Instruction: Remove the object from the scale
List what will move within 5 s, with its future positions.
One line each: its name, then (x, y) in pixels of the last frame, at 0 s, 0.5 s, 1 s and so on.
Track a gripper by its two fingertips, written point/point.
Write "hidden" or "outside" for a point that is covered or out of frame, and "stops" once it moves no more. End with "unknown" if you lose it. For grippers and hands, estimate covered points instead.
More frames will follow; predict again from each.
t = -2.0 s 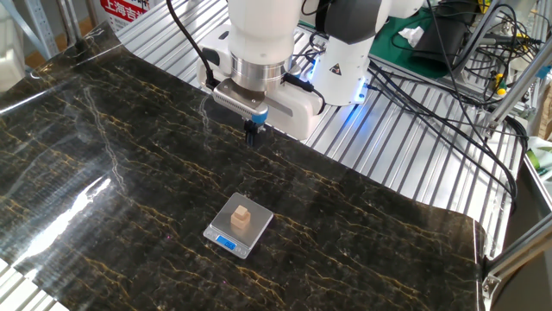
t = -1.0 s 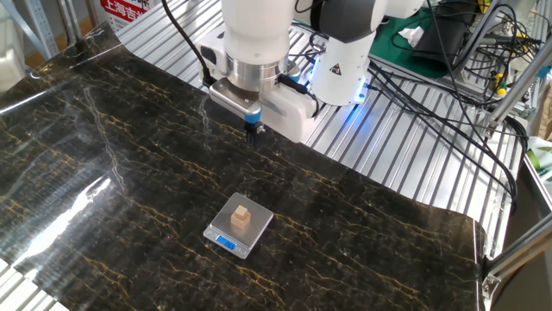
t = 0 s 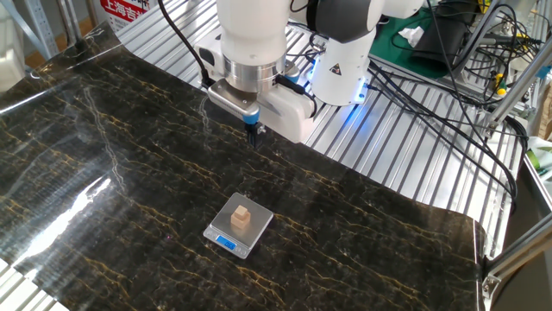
gripper: (255, 144)/(255, 144) (255, 145)/(255, 145) (255, 145)/(255, 145) (256, 146)/(256, 146) (257, 147)/(257, 147) (257, 152)/(257, 152) (255, 163)/(255, 163) (255, 164)/(255, 164) (255, 167)/(255, 167) stops

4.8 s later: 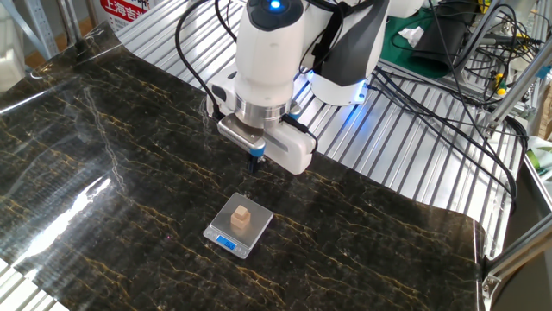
gripper: (253, 170)/(253, 170) (253, 170)/(253, 170) (252, 170)/(252, 170) (253, 169)/(253, 169) (255, 176)/(255, 176) (256, 201)/(256, 201) (256, 201)/(256, 201) (256, 201)/(256, 201) (248, 198)/(261, 208) (228, 201)/(261, 224) (225, 207)/(258, 228)

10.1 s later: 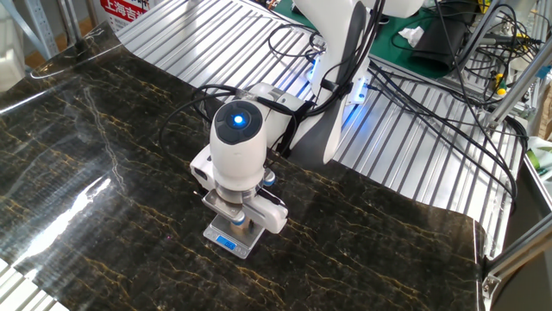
small wooden block: (241, 218) (240, 218) (240, 217) (238, 216) (234, 215) (230, 214) (220, 211) (208, 207) (198, 201) stops
gripper: (224, 211)/(255, 231) (224, 211)/(255, 231) (229, 214)/(250, 228) (234, 215)/(244, 222) (234, 216)/(243, 222) (226, 214)/(236, 221) (215, 211)/(225, 217) (206, 208)/(216, 213) (196, 201)/(206, 207) stops

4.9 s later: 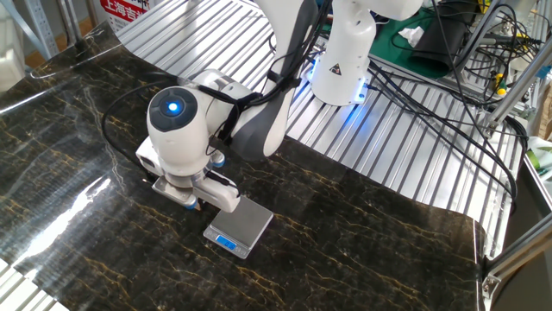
gripper: (192, 201)/(202, 206) (192, 202)/(202, 208) (192, 202)/(202, 208) (192, 203)/(202, 209) (192, 204)/(202, 210) (192, 204)/(202, 210) (192, 204)/(202, 210) (192, 204)/(202, 210) (182, 198)/(212, 216) (182, 197)/(212, 215) (181, 194)/(212, 212)

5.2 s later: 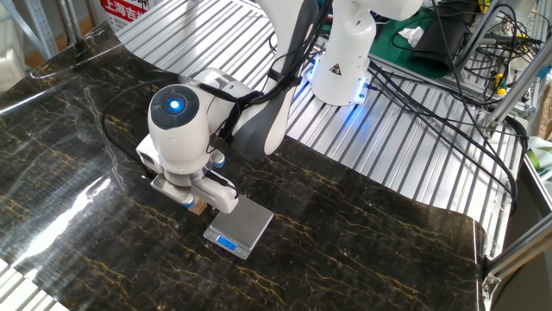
gripper: (180, 193)/(211, 212) (182, 184)/(214, 203) (188, 176)/(221, 195) (195, 159)/(230, 179) (206, 151)/(241, 171) (207, 151)/(243, 170) (207, 151)/(243, 170) (207, 151)/(243, 170) (216, 155)/(234, 165) (225, 159)/(225, 159) (225, 151)/(225, 151)

